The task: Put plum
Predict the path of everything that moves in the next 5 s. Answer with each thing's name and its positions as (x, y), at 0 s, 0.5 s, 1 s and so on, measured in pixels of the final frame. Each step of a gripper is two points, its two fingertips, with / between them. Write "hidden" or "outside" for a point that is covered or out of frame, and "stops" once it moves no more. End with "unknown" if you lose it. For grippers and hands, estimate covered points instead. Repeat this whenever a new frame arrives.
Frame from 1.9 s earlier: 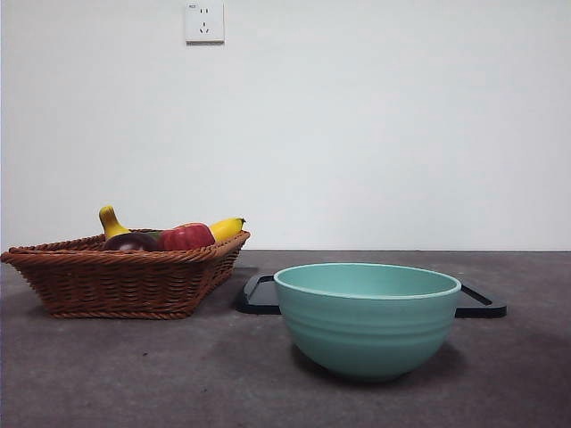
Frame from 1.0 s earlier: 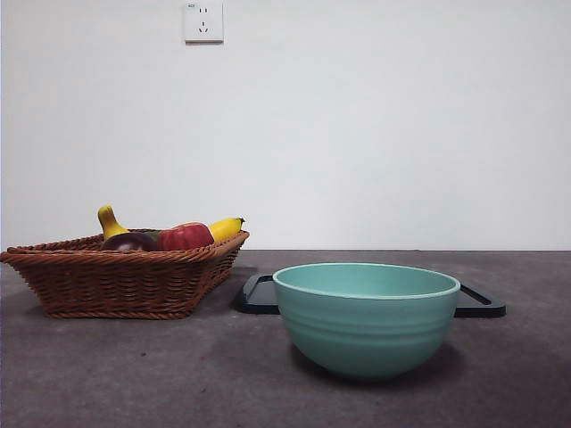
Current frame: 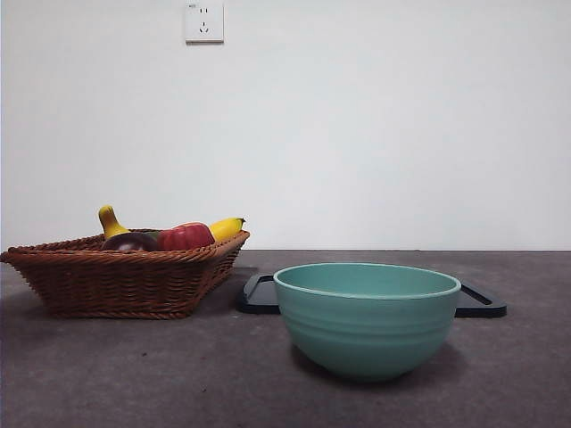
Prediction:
dark purple plum: (130, 259) (130, 259) (130, 259) (130, 259) (130, 259) (128, 259) (249, 128) (326, 230) (356, 295) (360, 305) (362, 306)
left gripper: outside outside outside (62, 124)/(123, 99) (96, 221)/(154, 211) (102, 263)/(154, 258) (221, 140)/(284, 120) (303, 243)/(369, 241) (335, 303)/(400, 305) (322, 202)/(385, 184) (249, 73)/(305, 37)

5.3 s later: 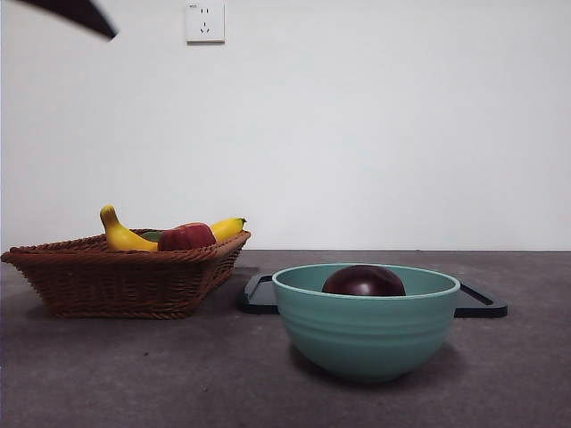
dark purple plum: (362, 306) (362, 306) (362, 306) (362, 306) (363, 305) (356, 265) (345, 215) (352, 251) (352, 262) stops
teal bowl: (365, 320) (365, 320) (365, 320) (365, 320) (366, 319) (358, 277) (344, 222) (350, 256) (350, 267) stops
left gripper: (114, 37)/(159, 0) (93, 84)/(139, 7) (103, 75)/(146, 0) (103, 75)/(146, 0) (102, 76)/(145, 0) (102, 76)/(145, 0) (101, 77)/(145, 0) (99, 79)/(144, 1) stops
right gripper: outside outside outside (441, 215)/(491, 247) (416, 289)/(441, 295) (405, 253)/(415, 257) (388, 204)/(394, 207) (390, 240)/(397, 243) (399, 188)/(414, 193) (440, 71)/(465, 82) (517, 2)/(530, 31)

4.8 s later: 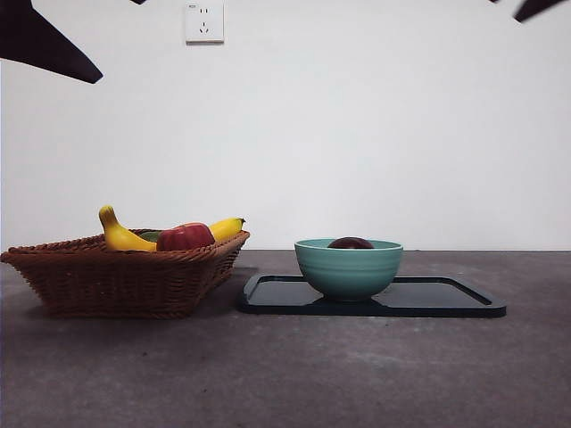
dark purple plum: (351, 262) (351, 262) (351, 262) (351, 262) (351, 262) (350, 262) (349, 262) (340, 191) (260, 81) (128, 21) (113, 189)
left gripper: (98, 80)/(143, 1) (98, 80)/(143, 1) (124, 76)/(168, 0) (214, 97)/(263, 45) (292, 173)/(344, 149) (316, 245)/(367, 237) (324, 254)/(372, 252) (318, 186)/(366, 181) (236, 77)/(288, 71) (101, 18)/(159, 18) (89, 182)/(144, 180)
right gripper: (493, 1)/(518, 20) (546, 3)/(544, 46) (569, 4)/(556, 58) (569, 4)/(556, 58) (569, 4)/(556, 58) (569, 5)/(556, 58) (569, 8)/(560, 61) stops

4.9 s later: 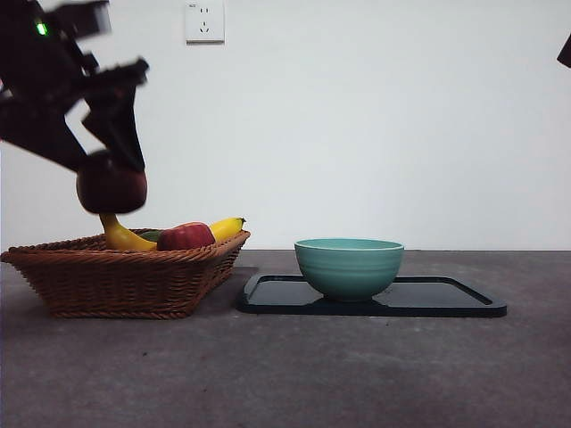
dark purple plum: (112, 182) (121, 242) (125, 259) stops
teal bowl: (349, 268) (349, 268) (349, 268) (349, 268) (349, 268) (349, 268) (349, 268) (349, 268) (349, 267) (353, 252) (388, 112)
left gripper: (87, 174)/(143, 172) (101, 238)/(151, 238) (97, 247)/(157, 243) (80, 81)/(130, 45) (41, 54)/(64, 0) (17, 62)/(22, 0) (17, 62)/(22, 0) (17, 62)/(22, 0) (11, 65)/(16, 0) stops
right gripper: (569, 10)/(562, 63) (569, 10)/(562, 63) (569, 10)/(562, 63) (569, 10)/(562, 63) (565, 41)/(567, 84) (519, 49)/(554, 83) (430, 86)/(474, 110) (388, 194)/(427, 207) (385, 251)/(407, 257) (393, 234)/(401, 237) (436, 90)/(444, 96)

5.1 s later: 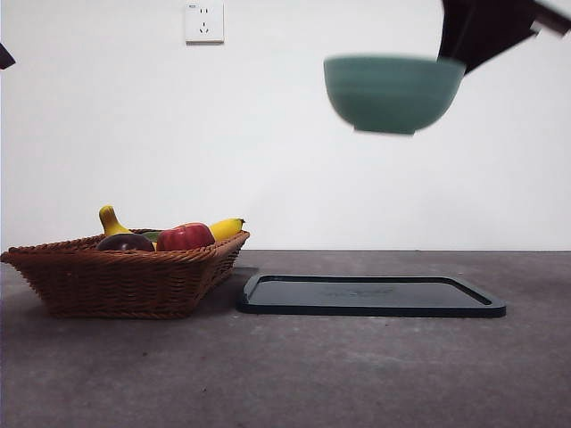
teal bowl: (393, 93) (390, 211) (375, 280) (373, 313) (372, 319) stops
left gripper: (11, 65)/(16, 0) (11, 65)/(16, 0) (11, 65)/(16, 0) (11, 65)/(16, 0) (11, 65)/(16, 0) (11, 65)/(16, 0) (17, 51)/(25, 7) (26, 33)/(36, 17) (28, 29)/(35, 21) outside outside
right gripper: (442, 70)/(451, 76) (434, 176)/(444, 181) (421, 244)/(432, 249) (414, 274)/(427, 278) (395, 190)/(437, 199) (465, 25)/(498, 38) (504, 0)/(534, 5) outside outside outside outside

